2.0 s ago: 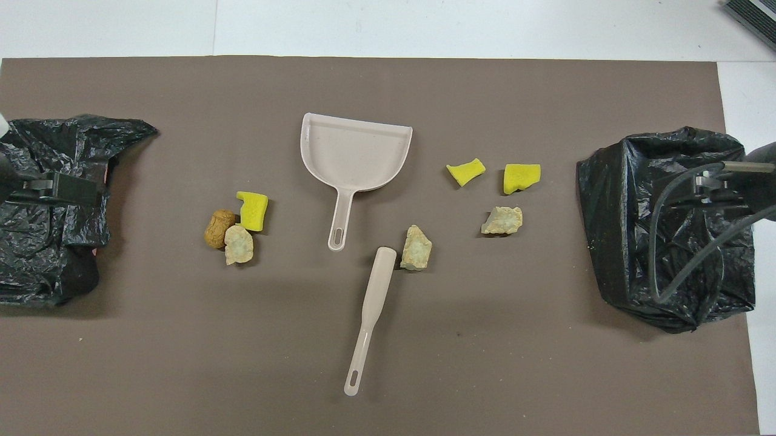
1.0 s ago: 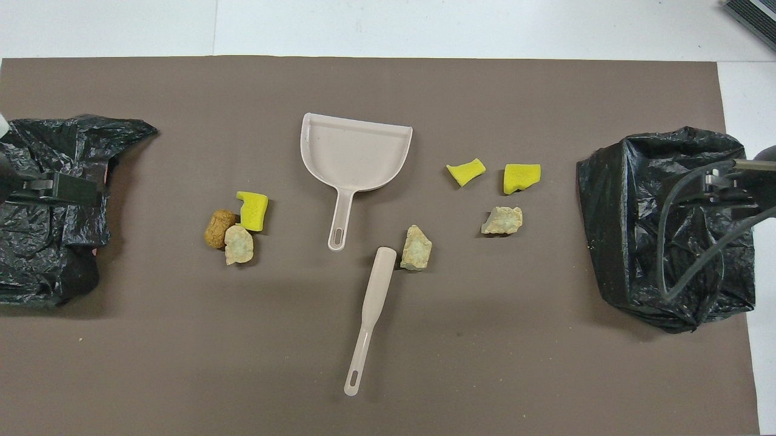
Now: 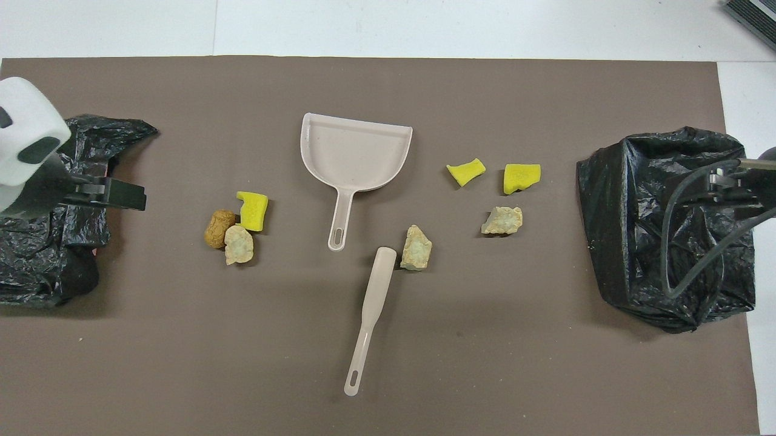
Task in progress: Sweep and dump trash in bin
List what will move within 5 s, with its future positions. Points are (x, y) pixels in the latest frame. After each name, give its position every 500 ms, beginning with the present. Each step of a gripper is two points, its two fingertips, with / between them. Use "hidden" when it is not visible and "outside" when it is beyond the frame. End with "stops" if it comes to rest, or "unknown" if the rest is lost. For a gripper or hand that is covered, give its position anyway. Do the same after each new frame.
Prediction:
beige dustpan: (354, 162) (354, 162) (354, 162) (354, 162) (354, 162) (354, 162) (353, 161) (347, 153) (338, 140) (349, 140) (368, 140)
beige hand brush: (371, 315) (371, 315) (371, 315) (371, 315) (369, 315) (366, 314) (362, 312) (358, 312) (347, 316) (319, 312) (275, 276)
robot's left gripper: (141, 202)/(75, 197) (256, 264)/(198, 248) (321, 328)/(271, 308) (371, 362)/(326, 345) (377, 360)/(335, 344) (359, 351)/(347, 347) (354, 351)/(342, 346) (352, 352)/(340, 347) (343, 347)/(331, 343) (321, 339)/(309, 335) (271, 316)/(259, 312)
robot's right gripper: (735, 211)/(665, 203) (732, 205)/(663, 196) (624, 175)/(563, 169) (489, 176)/(436, 168) (406, 184)/(361, 177) (368, 200)/(333, 198) (357, 198)/(341, 197) (358, 187)/(343, 188) (364, 174)/(350, 182) (389, 165)/(378, 177) (422, 147)/(414, 162)

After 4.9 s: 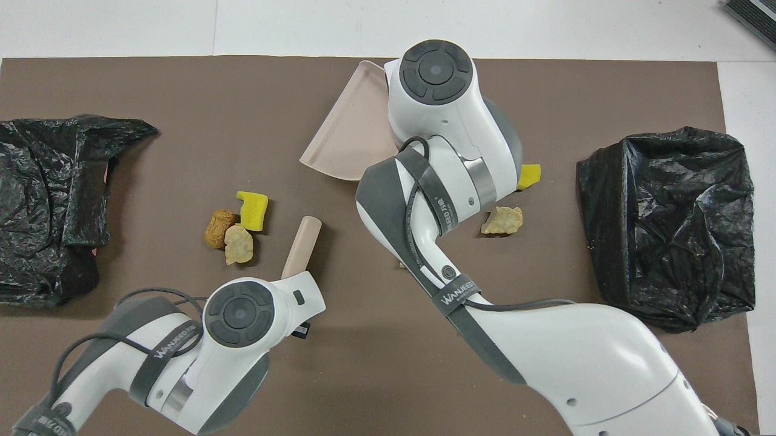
beige dustpan: (369, 133) (366, 166) (364, 191) (363, 207) (360, 212) (357, 214) (356, 214) (355, 214) (360, 200) (399, 168) (510, 147)
beige hand brush: (289, 282) (225, 256) (168, 239) (172, 249) (198, 254) (222, 260) (284, 257) (296, 236) (256, 227) (273, 266) (333, 318)
yellow sponge piece: (252, 210) (252, 210) (252, 210) (252, 210) (256, 206) (260, 204) (327, 195) (352, 191) (357, 177) (400, 146) (511, 125)
brown bread nugget: (219, 228) (219, 228) (219, 228) (219, 228) (228, 227) (242, 228) (315, 227) (343, 216) (349, 199) (388, 170) (496, 150)
pale pastry piece with orange stripes: (239, 245) (239, 245) (239, 245) (239, 245) (245, 244) (262, 243) (320, 250) (339, 242) (342, 226) (378, 199) (482, 183)
robot's left gripper: (282, 321)/(270, 317) (227, 290)/(213, 288) (160, 278)/(146, 276) (164, 287)/(151, 285) (199, 290)/(186, 289) (232, 294)/(219, 297) (293, 294)/(280, 295) (322, 273)/(309, 274) (261, 256)/(249, 260) (277, 298)/(263, 301) (352, 357)/(339, 360)
robot's right gripper: (417, 147)/(408, 161) (423, 164)/(419, 180) (411, 179)/(410, 195) (403, 188)/(405, 203) (402, 192)/(404, 207) (400, 194)/(402, 209) (399, 195)/(401, 209) (398, 194)/(401, 209) (400, 186)/(402, 201) (442, 156)/(441, 173) (564, 142)/(562, 161)

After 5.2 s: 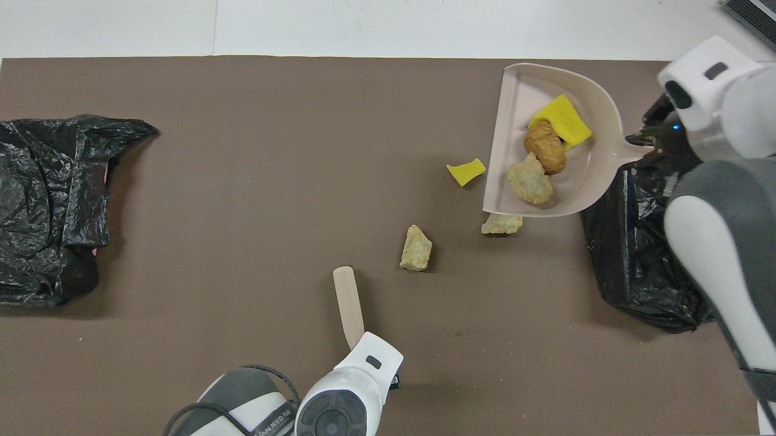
beige dustpan: (561, 143) (685, 170) (730, 221) (744, 237) (739, 235) hidden hidden hidden (692, 201) (573, 168) (472, 155)
yellow sponge piece: (563, 121) (688, 154) (739, 204) (749, 219) (732, 214) hidden hidden (656, 183) (656, 183) hidden hidden
brown bread nugget: (546, 147) (673, 175) (718, 224) (724, 242) (704, 243) (687, 241) (681, 242) (685, 243) hidden hidden (685, 243)
pale pastry piece with orange stripes: (530, 180) (652, 203) (696, 252) (704, 268) (687, 269) hidden hidden (666, 279) (666, 279) hidden (666, 279)
robot's left gripper: (370, 376)/(357, 379) (375, 386)/(360, 390) (356, 321)/(311, 340) (276, 241)/(228, 258) (188, 208)/(132, 219) (111, 205)/(50, 211) (93, 199)/(30, 199) stops
robot's right gripper: (632, 146)/(628, 166) (763, 191)/(758, 210) outside outside outside outside outside outside outside/(766, 239) (631, 209)/(613, 220) (497, 184)/(479, 188)

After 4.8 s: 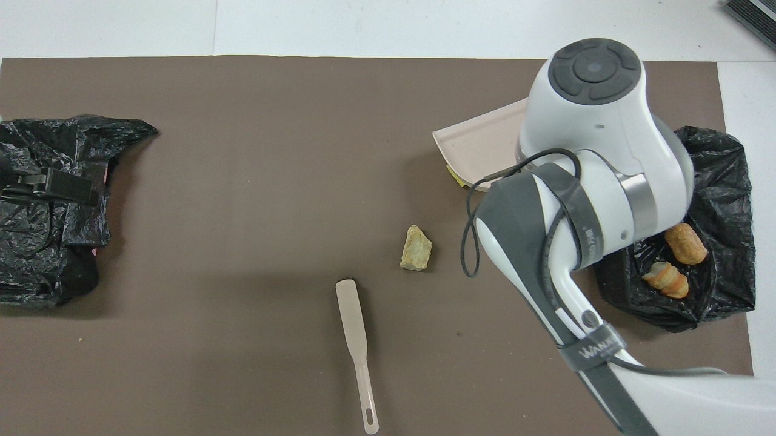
beige dustpan: (501, 154) (423, 158) (364, 165) (355, 169) (348, 174) stops
robot's left gripper: (90, 198)/(27, 198) (90, 198)/(27, 198) (90, 198)/(27, 198) (91, 198)/(28, 198) (113, 197)/(51, 192) (163, 179)/(104, 171) (243, 164)/(190, 161) (311, 171)/(264, 173) (332, 185)/(285, 188) (368, 222)/(324, 222) (362, 229)/(326, 230)
robot's right gripper: (542, 192)/(524, 199) (419, 187)/(402, 188) (364, 205)/(349, 205) (365, 205)/(349, 205) (358, 210)/(343, 211) (364, 208)/(337, 210) (382, 193)/(337, 195) (388, 263)/(338, 267) (393, 345)/(346, 353) (384, 374)/(344, 382) (382, 379)/(347, 386)

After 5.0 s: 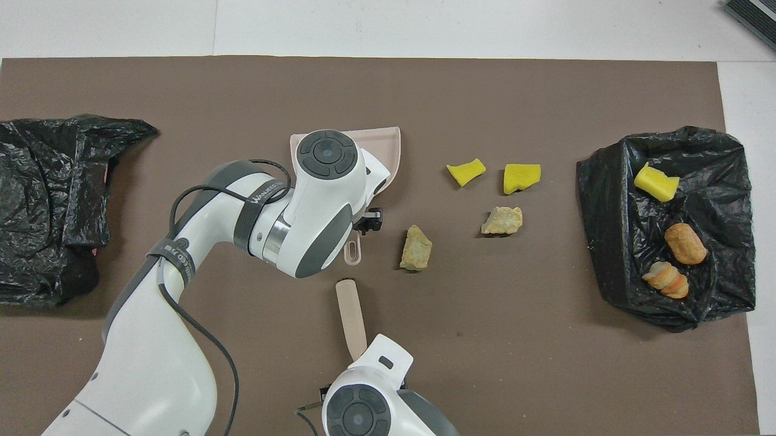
beige dustpan: (347, 173) (343, 168) (323, 146) (300, 148) (305, 200) (327, 242) (353, 261) (358, 262) (355, 256) (343, 236) (341, 229)
beige hand brush: (358, 350) (356, 350) (365, 343) (420, 310) (505, 256) (553, 225) (523, 229) (447, 257) (409, 275) (405, 258) (447, 226)
pale pastry piece with orange stripes: (416, 248) (416, 248) (416, 248) (416, 248) (416, 248) (416, 248) (417, 248) (384, 263) (357, 273) (339, 260) (337, 252)
pale beige food chunk: (502, 220) (502, 220) (502, 220) (502, 220) (502, 220) (502, 220) (485, 226) (420, 253) (380, 265) (362, 251) (360, 241)
small yellow sponge wedge: (466, 171) (466, 171) (466, 171) (466, 171) (466, 171) (466, 171) (456, 171) (436, 170) stops
yellow sponge chunk: (521, 177) (521, 177) (521, 177) (521, 177) (521, 177) (521, 177) (489, 187) (410, 217) (366, 232) (347, 220) (345, 213)
robot's left gripper: (363, 228)/(325, 229) (352, 229)/(337, 230) (308, 203)/(293, 201) (249, 202)/(235, 193) (222, 228)/(214, 215) (260, 280)/(256, 264) (292, 302)/(285, 288) (292, 302)/(285, 287) (296, 293)/(290, 279) (280, 274)/(274, 259) (277, 258)/(270, 244)
robot's right gripper: (383, 378)/(347, 385) (370, 386)/(352, 390) (372, 384)/(360, 387) (431, 358)/(417, 359) (512, 295)/(498, 295) (572, 254)/(559, 253) (534, 256)/(521, 257) (459, 288)/(447, 290) (424, 313)/(413, 317) (425, 293)/(413, 297) (472, 250)/(460, 254)

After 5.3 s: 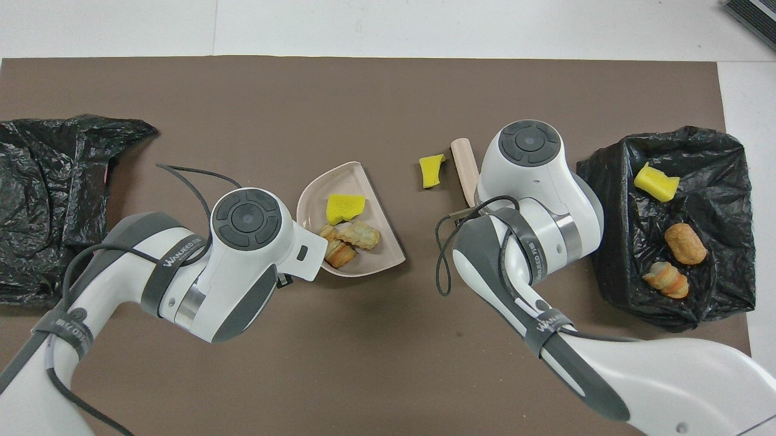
beige dustpan: (341, 225) (343, 226) (347, 226) (322, 207) (274, 179) (180, 167) (62, 166) (4, 189) (0, 202) hidden hidden
beige hand brush: (477, 205) (436, 216) (382, 246) (380, 236) (364, 251) (350, 296) (344, 348) (340, 355) (340, 355) (337, 342) (335, 332)
pale pastry piece with orange stripes: (336, 247) (338, 247) (341, 247) (317, 229) (267, 204) (169, 194) (51, 194) hidden hidden hidden (0, 241)
pale beige food chunk: (359, 235) (358, 237) (355, 237) (339, 220) (293, 194) (199, 186) (81, 189) (3, 215) hidden hidden (15, 230)
small yellow sponge wedge: (430, 170) (401, 183) (349, 206) (336, 184) (294, 156) (202, 146) (87, 147) (9, 171) (0, 187) hidden hidden
yellow sponge chunk: (344, 208) (338, 207) (328, 205) (308, 184) (261, 155) (168, 141) (56, 137) hidden hidden hidden (27, 210)
robot's left gripper: (277, 260)/(271, 246) (279, 263)/(274, 249) (284, 259)/(279, 245) (262, 243)/(258, 229) (215, 214)/(209, 199) (95, 190)/(91, 173) outside outside outside outside outside
robot's right gripper: (491, 233)/(479, 236) (443, 248)/(431, 252) (402, 279)/(391, 283) (403, 270)/(391, 274) (383, 288)/(370, 291) (362, 340)/(348, 340) (354, 392)/(340, 393) (346, 399)/(333, 399) (346, 400)/(333, 400) (339, 384)/(326, 384) (341, 373)/(317, 371)

